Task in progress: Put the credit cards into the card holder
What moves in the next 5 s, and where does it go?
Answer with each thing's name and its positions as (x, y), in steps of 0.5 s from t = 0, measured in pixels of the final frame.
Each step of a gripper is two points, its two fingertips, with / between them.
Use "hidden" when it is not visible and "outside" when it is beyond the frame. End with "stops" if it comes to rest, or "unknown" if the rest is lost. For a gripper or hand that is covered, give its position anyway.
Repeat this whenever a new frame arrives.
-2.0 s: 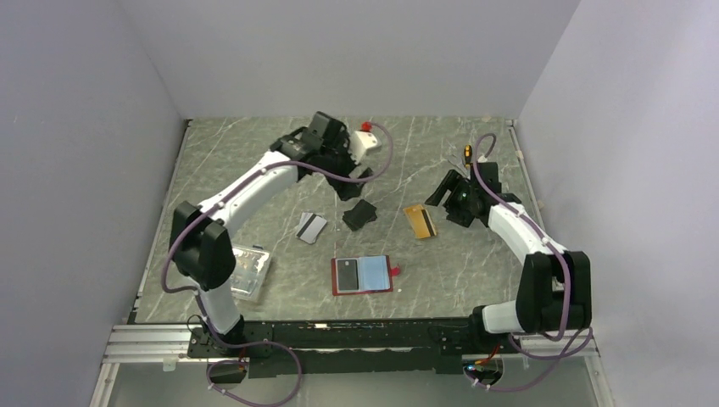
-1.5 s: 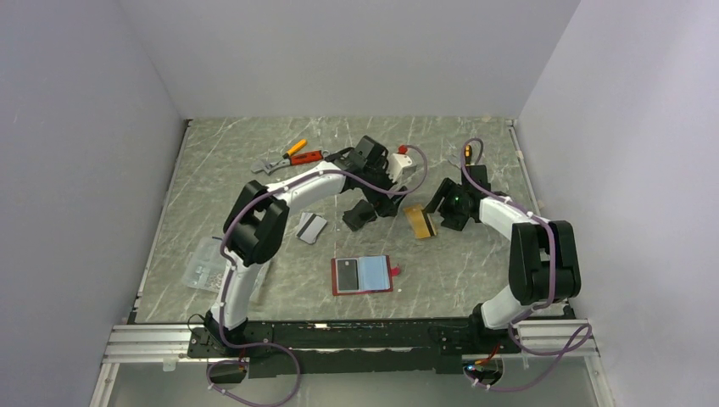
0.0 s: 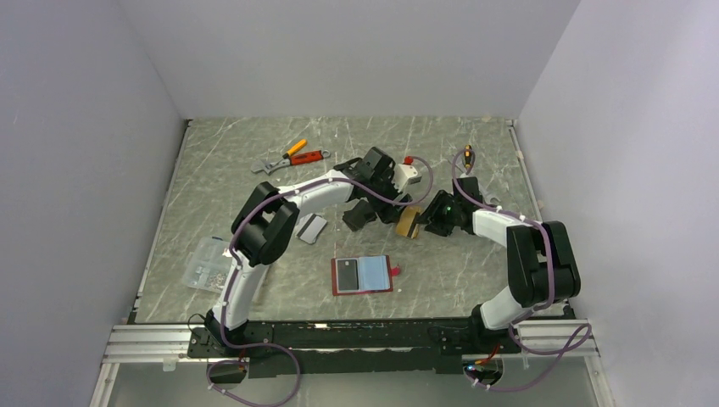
gold card with black stripe: (409, 223) (409, 224) (410, 224) (411, 225) (412, 226) (413, 229) (414, 232) (416, 235) (418, 236) (411, 223) (376, 208)
robot's left gripper: (388, 202)/(399, 221) (394, 201)/(404, 221) (397, 202)/(406, 223) (404, 207)/(411, 227) (404, 213)/(410, 233) (402, 196)/(410, 215) (405, 203)/(412, 222) (405, 204)/(411, 221) (397, 200)/(405, 219) (367, 180)/(377, 201) (360, 214)/(363, 220)
robot's right gripper: (417, 221)/(425, 227) (416, 221)/(423, 227) (419, 221)/(424, 227) (415, 219)/(420, 226) (419, 223)/(420, 225) (422, 226)/(424, 229) (423, 229)/(426, 232) (426, 234)/(427, 236) (426, 235)/(427, 237) (419, 217)/(419, 217) (382, 200)/(382, 200)

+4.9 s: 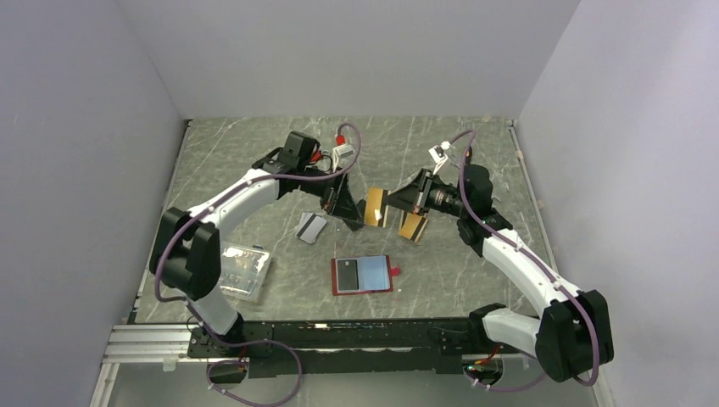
gold card with black stripe: (376, 208) (370, 208) (370, 208) (364, 206) (359, 206) (359, 205) (357, 206) (362, 220) (382, 251) (393, 267) (393, 268)
robot's left gripper: (359, 214)/(364, 221) (361, 211)/(360, 217) (354, 206)/(354, 214) (359, 212)/(359, 218) (358, 213)/(358, 213) (356, 212)/(355, 213) (355, 212)/(354, 213) (343, 202)/(342, 203) (341, 247)/(342, 250) (337, 267)/(337, 269) (334, 270)/(335, 272)
robot's right gripper: (384, 199)/(384, 199) (376, 202)/(376, 202) (379, 200)/(379, 200) (369, 199)/(370, 199) (364, 199)/(365, 199) (359, 203)/(359, 203) (358, 206)/(358, 206) (361, 218)/(361, 218) (384, 258)/(384, 258) (396, 265)/(396, 265) (394, 266)/(394, 266)

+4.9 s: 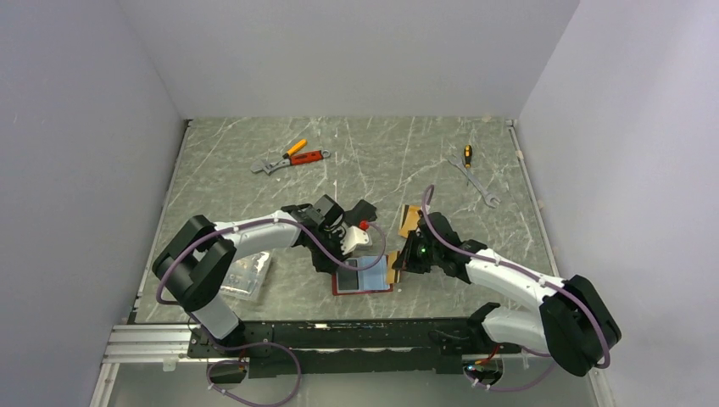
gold card with black stripe: (393, 268) (391, 269) (388, 268) (381, 267) (373, 267) (365, 267) stops
robot's right gripper: (394, 265)/(394, 266) (391, 267)/(391, 267) (388, 265)/(388, 265) (379, 263)/(379, 263) (363, 266)/(364, 266) (366, 264)/(366, 264) (367, 266)/(367, 266) stops

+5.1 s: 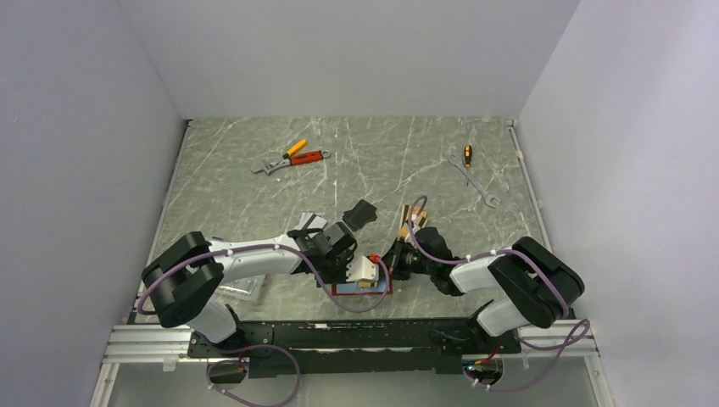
gold card with black stripe: (366, 272) (366, 273) (365, 274) (367, 276) (363, 277) (362, 277) (361, 277) (361, 277) (354, 276) stops
robot's right gripper: (369, 269)/(369, 269) (367, 268)/(367, 269) (366, 272)/(366, 272) (368, 275)/(369, 275) (363, 273)/(363, 273) (361, 275)/(361, 275) (359, 274)/(359, 274) (362, 271)/(374, 275) (353, 270)/(364, 273) (361, 272)/(368, 274) (364, 279)/(364, 279)

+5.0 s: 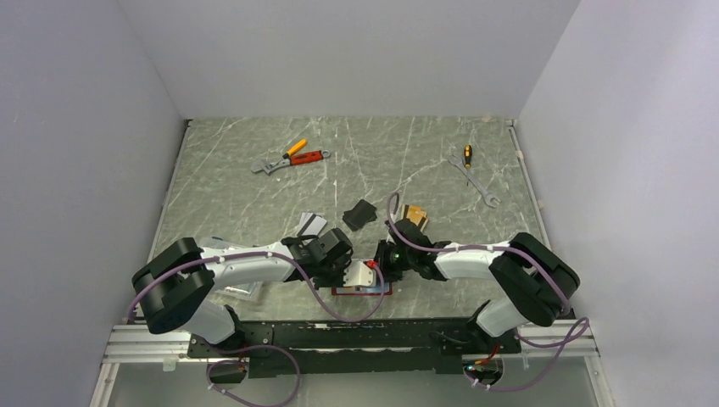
robot's left gripper: (334, 279)/(334, 279) (334, 279)/(334, 279) (331, 279)/(331, 279) (319, 216)/(320, 222) (283, 194)/(301, 217) (305, 204)/(319, 222) (368, 195)/(376, 216) (387, 186)/(395, 210) (393, 191)/(399, 215) (393, 190)/(399, 214) (402, 200)/(407, 226)
robot's right gripper: (364, 279)/(364, 279) (359, 279)/(359, 279) (358, 280)/(359, 280) (387, 224)/(397, 229) (378, 228)/(390, 233) (382, 215)/(396, 222) (424, 216)/(439, 227) (422, 222)/(434, 232) (421, 220)/(428, 226) (425, 226)/(427, 227) (426, 229)/(427, 230)

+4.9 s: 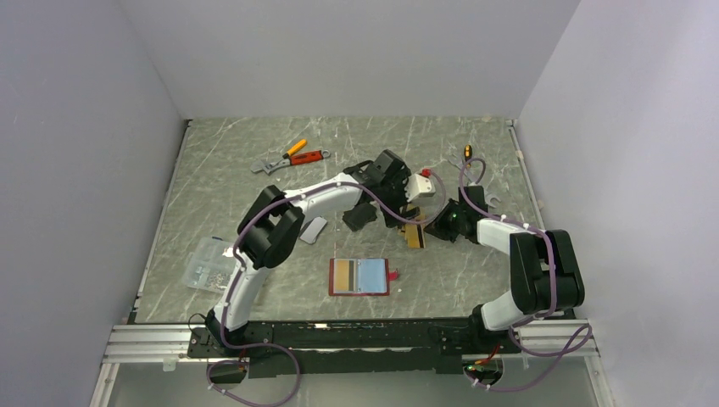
gold card with black stripe: (415, 233) (412, 233) (410, 232) (409, 232) (406, 226) (407, 217) (403, 211) (400, 208) (397, 204) stops
robot's left gripper: (400, 198)/(405, 224) (403, 201)/(408, 227) (402, 199)/(406, 224) (403, 201)/(406, 224) (398, 207)/(402, 228) (388, 195)/(395, 213) (386, 213)/(393, 218) (389, 212)/(393, 215) (391, 207)/(391, 207) stops
robot's right gripper: (426, 228)/(427, 230) (426, 232)/(427, 233) (423, 232)/(426, 236) (414, 235)/(417, 239) (411, 236)/(412, 237) (411, 225)/(411, 225) (408, 216)/(408, 216) (407, 214)/(407, 214) (402, 212)/(402, 213) (400, 203)/(400, 205) (399, 202)/(400, 202)

